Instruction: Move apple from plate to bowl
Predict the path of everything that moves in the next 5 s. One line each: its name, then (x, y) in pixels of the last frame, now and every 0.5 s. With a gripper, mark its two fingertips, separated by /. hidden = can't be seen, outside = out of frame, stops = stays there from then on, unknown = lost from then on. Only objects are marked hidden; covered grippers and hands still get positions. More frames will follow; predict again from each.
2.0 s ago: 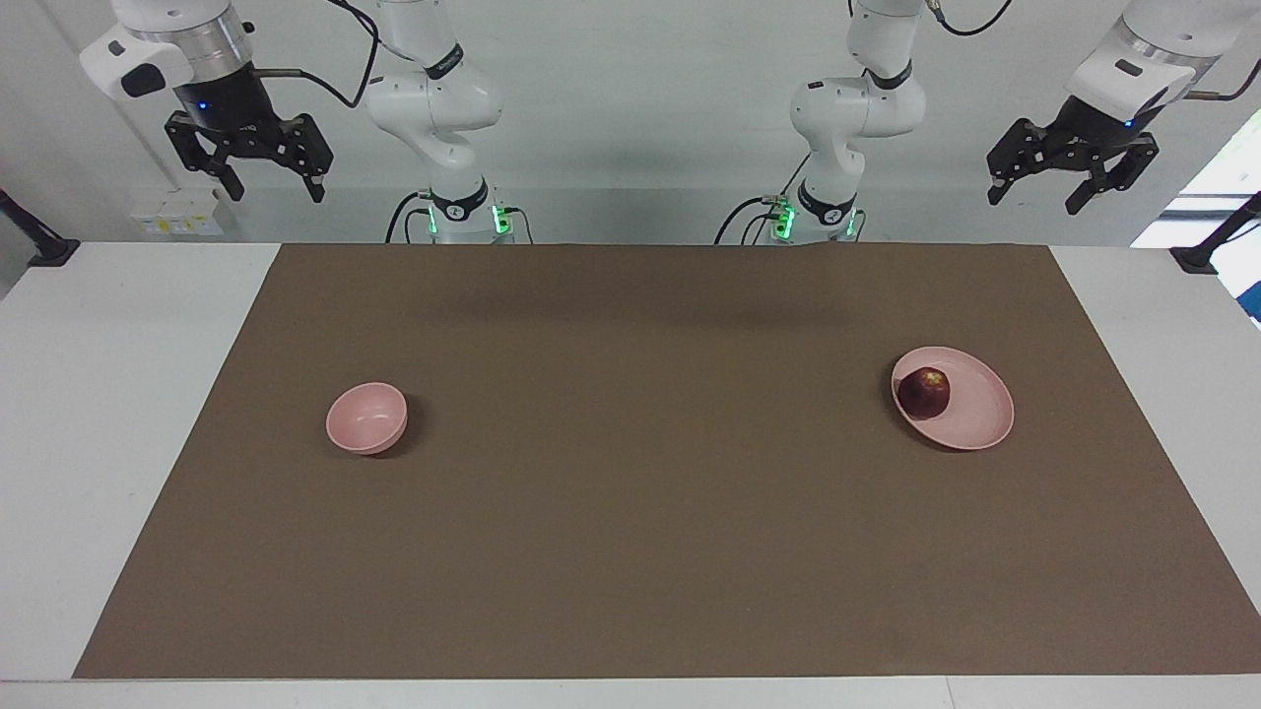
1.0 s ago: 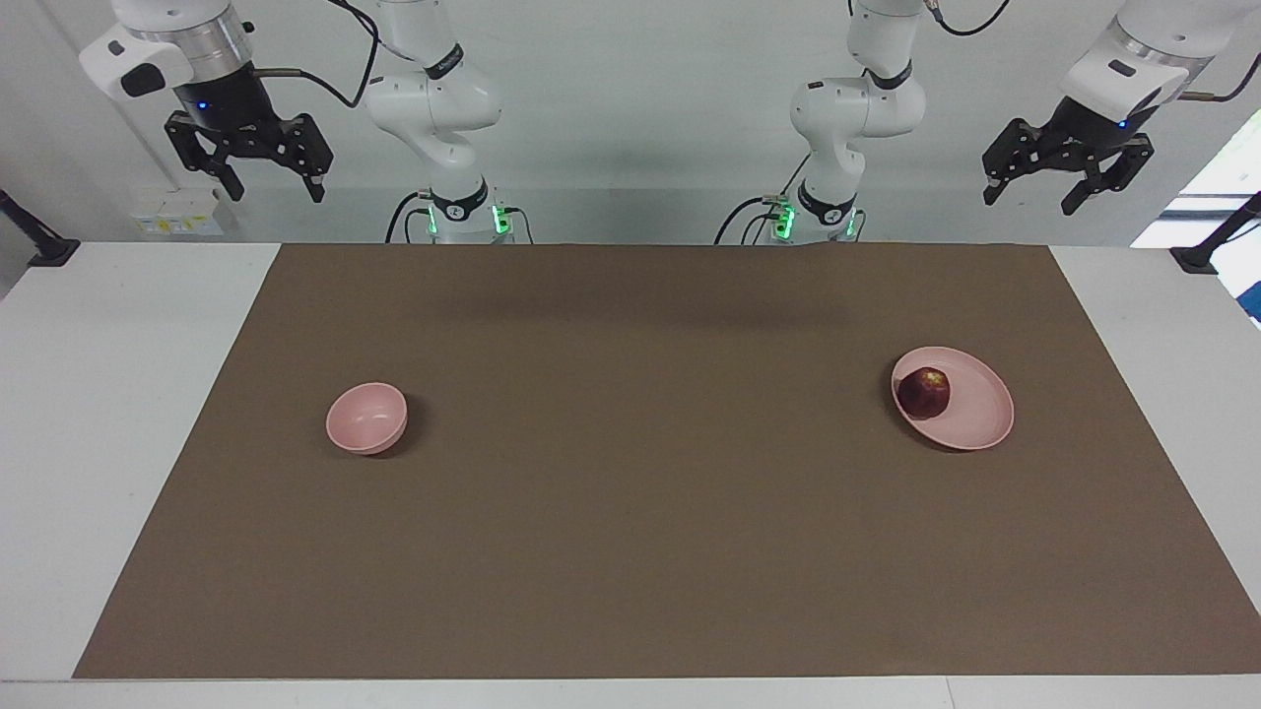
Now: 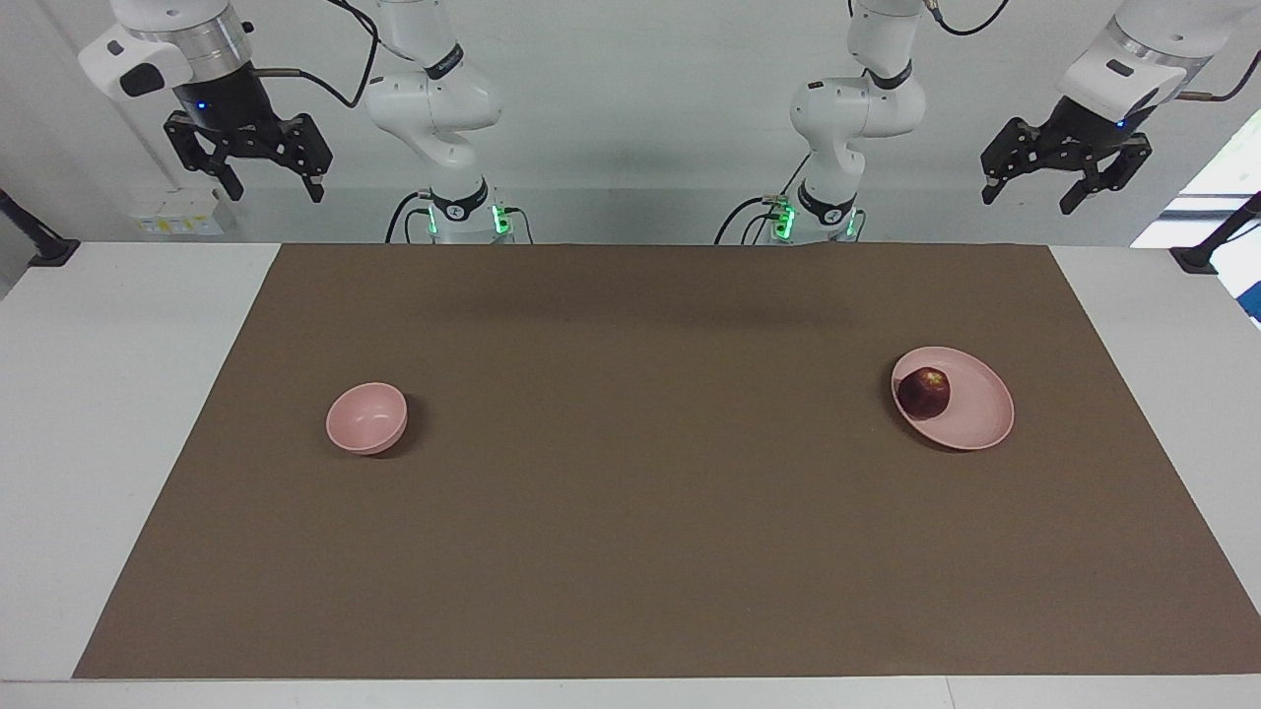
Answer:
dark red apple: (924, 392) (924, 392) (924, 392) (924, 392) (924, 392) (924, 392) (924, 392) (924, 392) (927, 395) (939, 388) (917, 360)
robot's left gripper: (991, 198)/(1064, 207) (988, 198)/(1061, 207) (973, 230)/(1043, 238) (942, 298)/(1004, 306) (922, 340)/(981, 346) (909, 373)/(965, 378) (905, 383)/(955, 388) (907, 385)/(953, 389) (914, 389)/(950, 392) (933, 384)/(971, 387) (906, 350)/(943, 355)
robot's right gripper: (240, 195)/(315, 196) (240, 195)/(315, 196) (238, 194)/(313, 196) (237, 194)/(312, 196) (237, 194)/(312, 196) (241, 196)/(316, 197) (239, 194)/(313, 196) (241, 194)/(314, 196) (241, 194)/(314, 196) (242, 194)/(315, 196) (307, 215)/(371, 207)

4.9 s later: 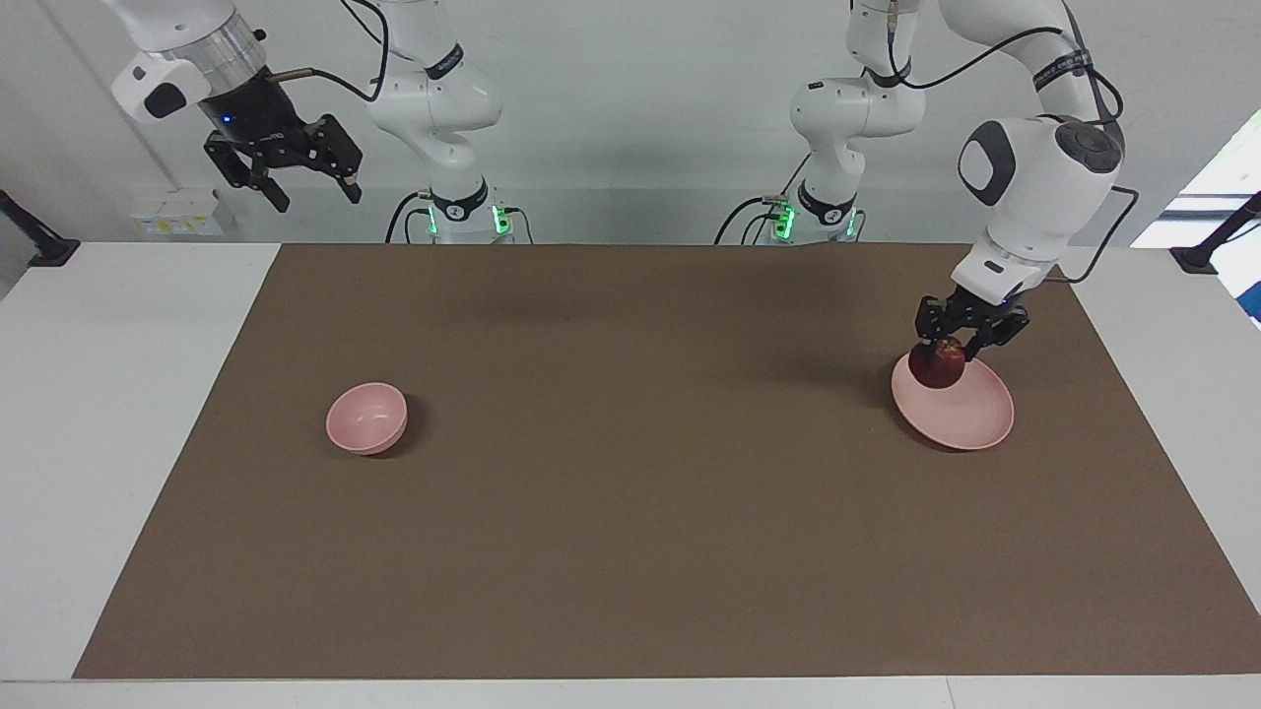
dark red apple: (938, 362) (851, 352) (763, 344) (683, 332) (639, 313) (621, 299) (619, 293) (618, 289) (606, 287) (551, 297) (472, 323)
robot's left gripper: (925, 354)/(963, 358) (847, 342)/(877, 350) (754, 328)/(777, 338) (689, 316)/(706, 329) (646, 290)/(664, 308) (626, 276)/(645, 296) (623, 272)/(642, 292) (621, 271)/(640, 291) (613, 265)/(632, 286) (618, 255)/(645, 287) (634, 271)/(662, 300)
robot's right gripper: (288, 206)/(355, 198) (371, 231)/(425, 227) (438, 255)/(472, 266) (492, 280)/(510, 312) (564, 293)/(582, 332) (591, 293)/(612, 331) (602, 288)/(624, 325) (608, 285)/(629, 317) (601, 280)/(621, 311) (544, 285)/(561, 313) (461, 325)/(488, 344)

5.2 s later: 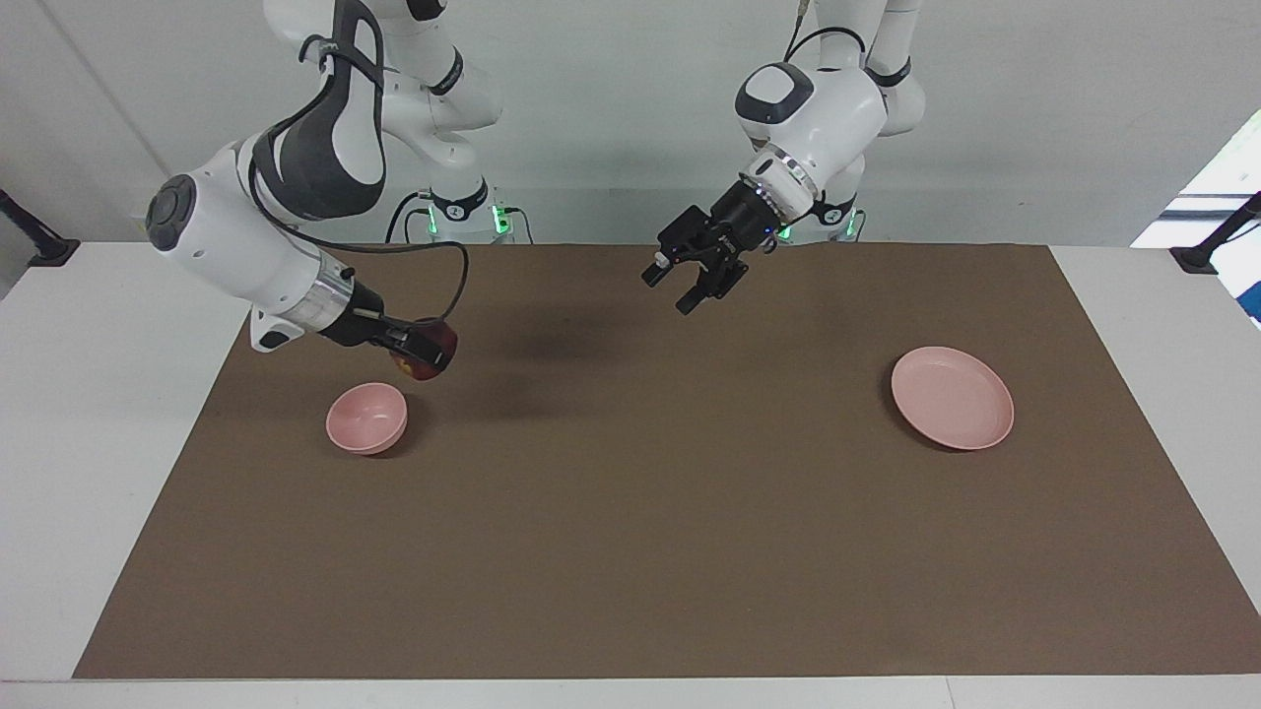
dark red apple: (424, 349) (381, 384) (366, 403) (363, 411) stops
robot's left gripper: (647, 281)/(677, 309) (700, 312)/(739, 332) (807, 340)/(861, 346) (904, 311)/(971, 310) (968, 231)/(1040, 232) (974, 213)/(1046, 217) (978, 211)/(1050, 214) (990, 212)/(1062, 213) stops
robot's right gripper: (414, 350)/(448, 363) (353, 404)/(397, 406) (344, 411)/(389, 410) (344, 412)/(388, 412) (345, 414)/(389, 415) (346, 419)/(390, 419) (347, 419)/(391, 420) (348, 419)/(392, 419) (348, 418)/(392, 419) (345, 418)/(394, 418) (336, 414)/(390, 414)

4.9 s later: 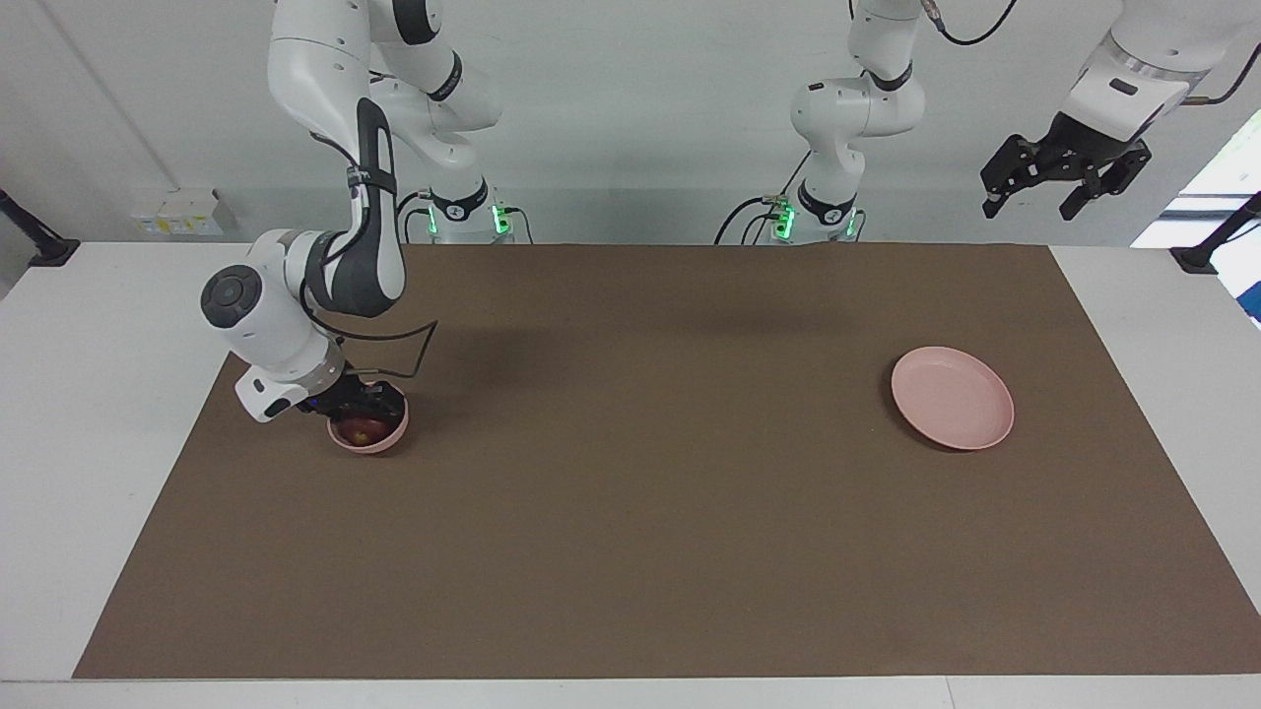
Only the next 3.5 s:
robot's right gripper: (340, 417)/(393, 418) (314, 384)/(373, 383) (279, 304)/(346, 306) (255, 239)/(325, 243) (254, 208)/(323, 212) (267, 205)/(339, 207) stops

